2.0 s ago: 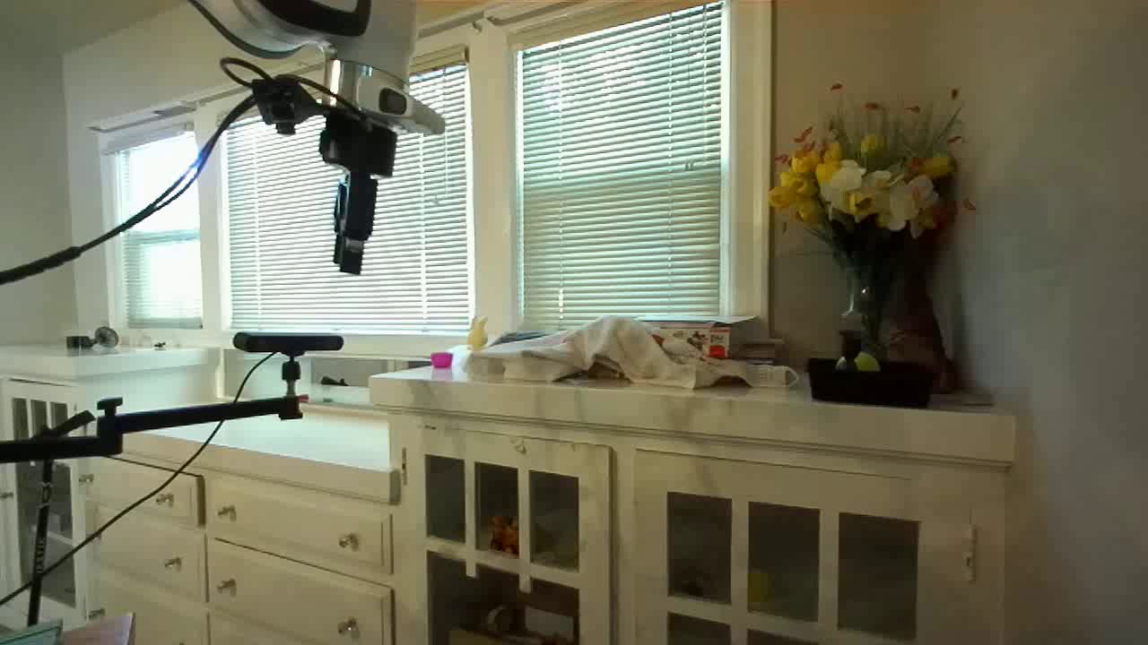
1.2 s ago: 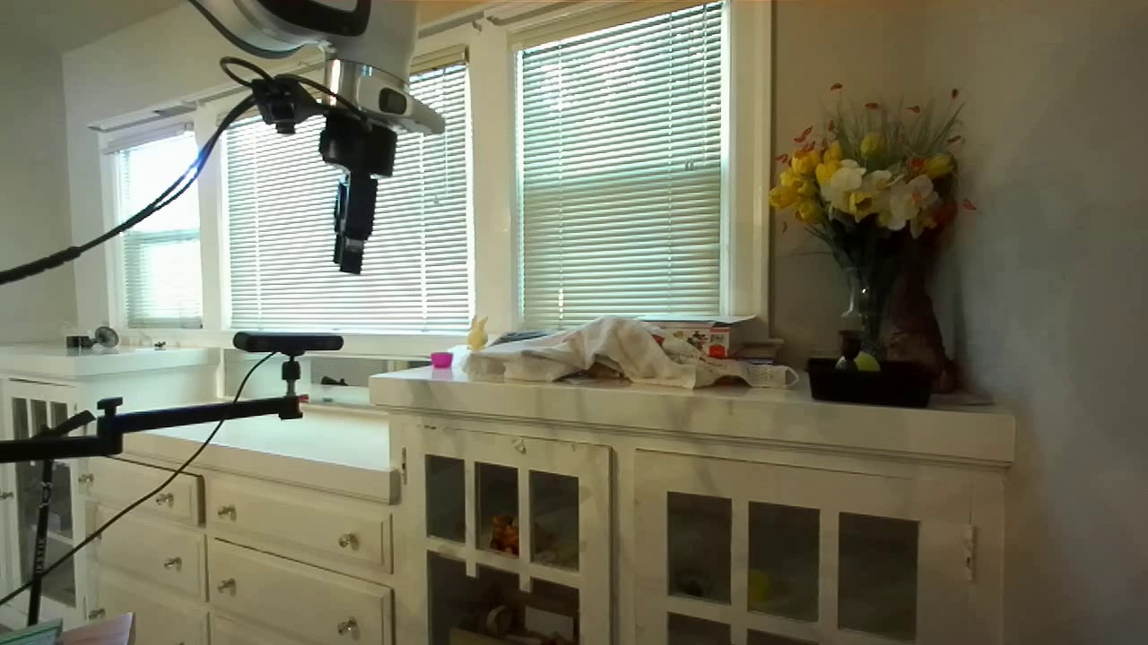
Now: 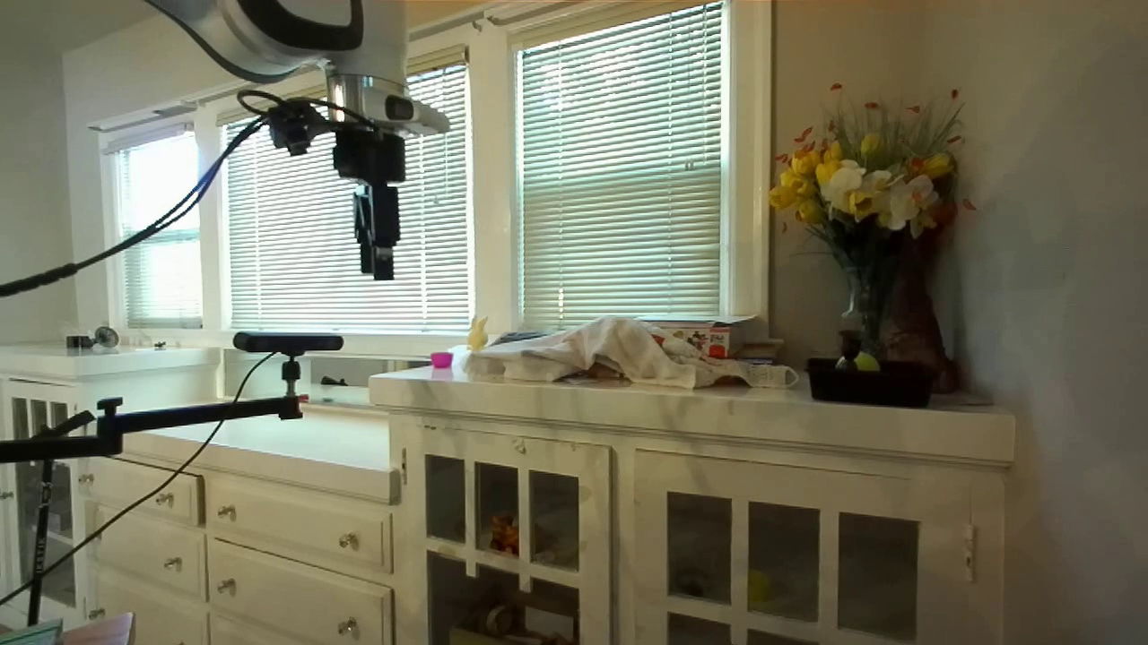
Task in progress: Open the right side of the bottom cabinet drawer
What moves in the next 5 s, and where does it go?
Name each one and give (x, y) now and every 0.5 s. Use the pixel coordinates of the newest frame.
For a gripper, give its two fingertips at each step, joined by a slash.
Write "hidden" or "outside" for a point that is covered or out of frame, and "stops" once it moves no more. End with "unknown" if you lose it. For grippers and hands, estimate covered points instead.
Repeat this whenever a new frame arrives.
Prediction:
gripper: (385, 279)/(373, 274) (433, 310)/(417, 301) (486, 359)/(466, 349) (496, 373)/(474, 362) (510, 377)/(487, 364) (574, 407)/(540, 393) (611, 397)/(569, 388) (631, 411)/(591, 399) (627, 472)/(597, 453) (616, 504)/(588, 486) (616, 506)/(587, 489)

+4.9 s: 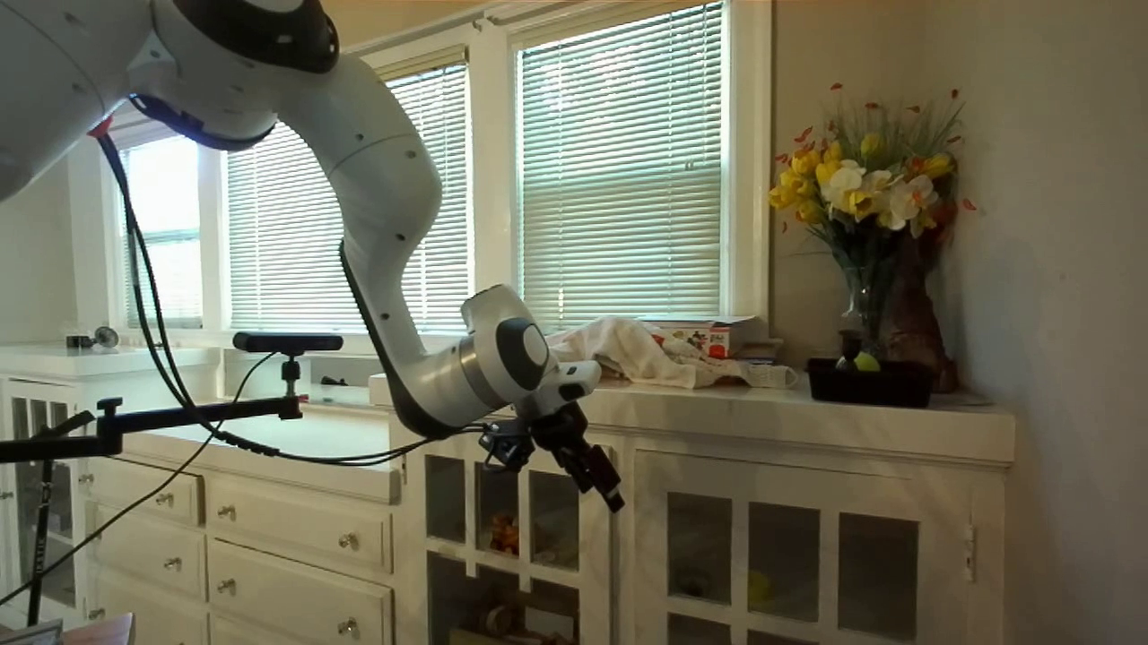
gripper: (616, 506)/(587, 489) (609, 522)/(581, 503) (591, 586)/(562, 563) (602, 607)/(569, 588) (608, 592)/(579, 578) (626, 569)/(599, 557) (637, 545)/(608, 534) (648, 524)/(618, 515) (654, 505)/(624, 495) (663, 499)/(632, 489) (662, 500)/(632, 490)

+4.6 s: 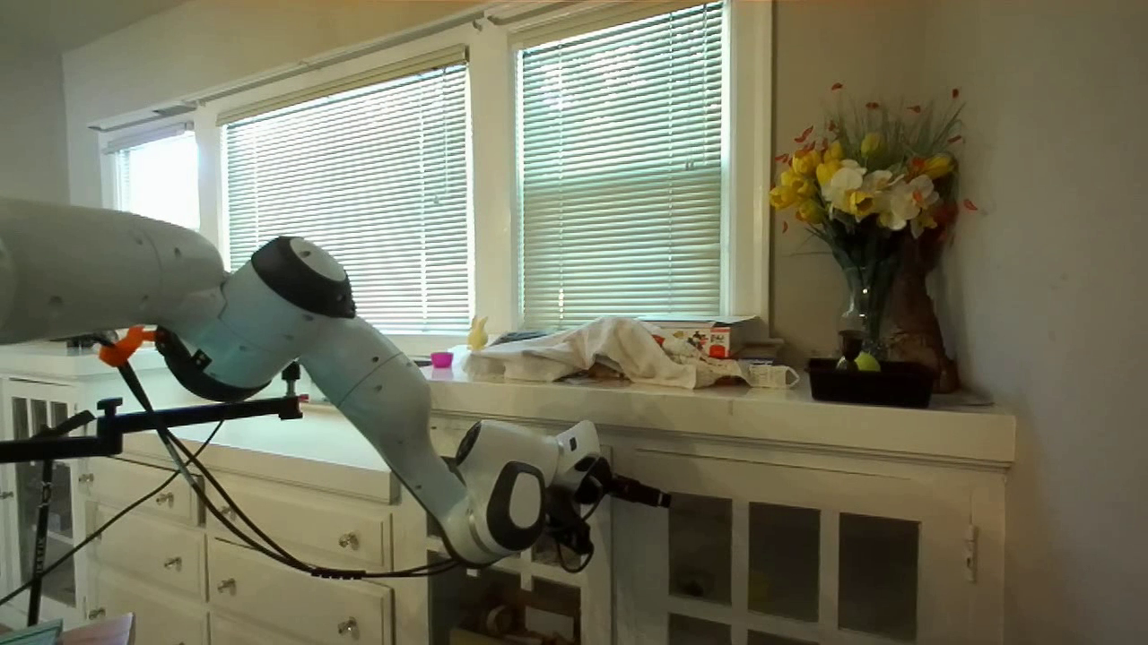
white glass-paned cabinet door: (800, 563) (802, 569) (803, 576) (829, 589) (859, 597) (862, 598) (862, 598) (862, 599) (878, 600) (894, 601) (898, 601)
gripper: (663, 499)/(632, 489) (661, 503)/(631, 491) (659, 555)/(636, 532) (641, 639)/(635, 593) outside/(588, 605) outside/(637, 636) outside outside outside outside outside/(791, 637)

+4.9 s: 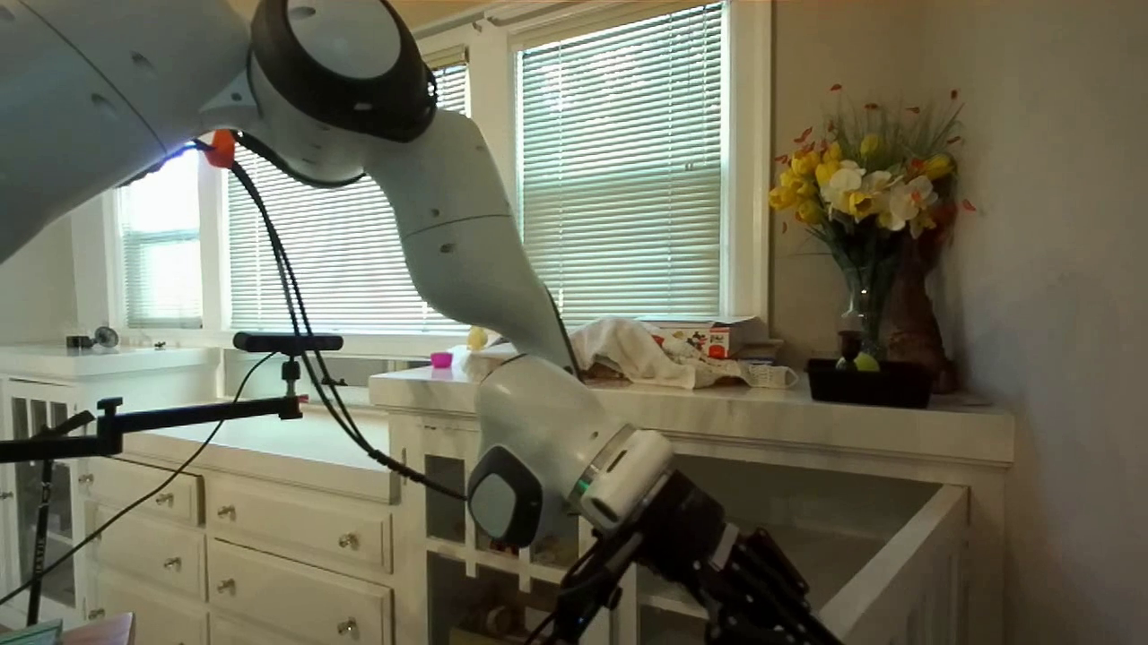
white glass-paned cabinet door: (906, 602) (878, 598) (849, 593) (827, 589) (827, 589) (835, 592) (862, 596) (925, 601) (955, 602) (929, 602) (926, 602)
gripper: outside (612, 637)/(632, 588) (531, 583)/(542, 539) (615, 564)/(611, 547) (670, 572)/(670, 571) (701, 596)/(701, 596) outside outside outside outside outside

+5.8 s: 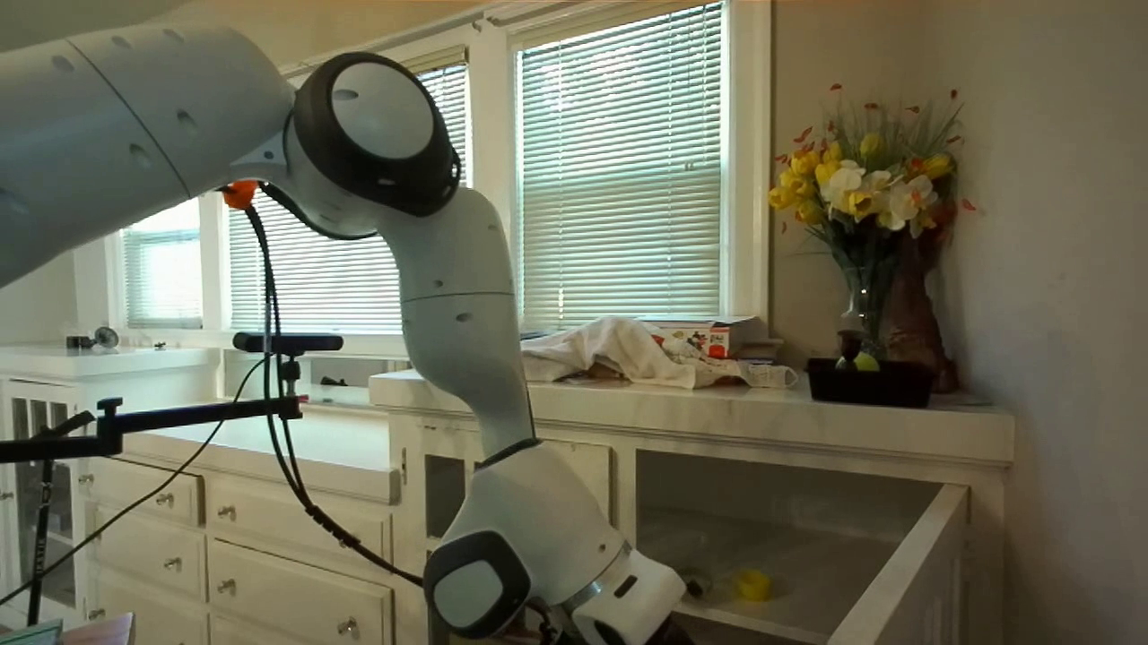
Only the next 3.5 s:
white glass-paned cabinet door: (913, 602) (913, 602) (955, 600) (999, 599) (1009, 598) stops
gripper: outside outside outside outside outside (972, 490)/(971, 490) (808, 351)/(807, 352) (657, 326)/(657, 326)

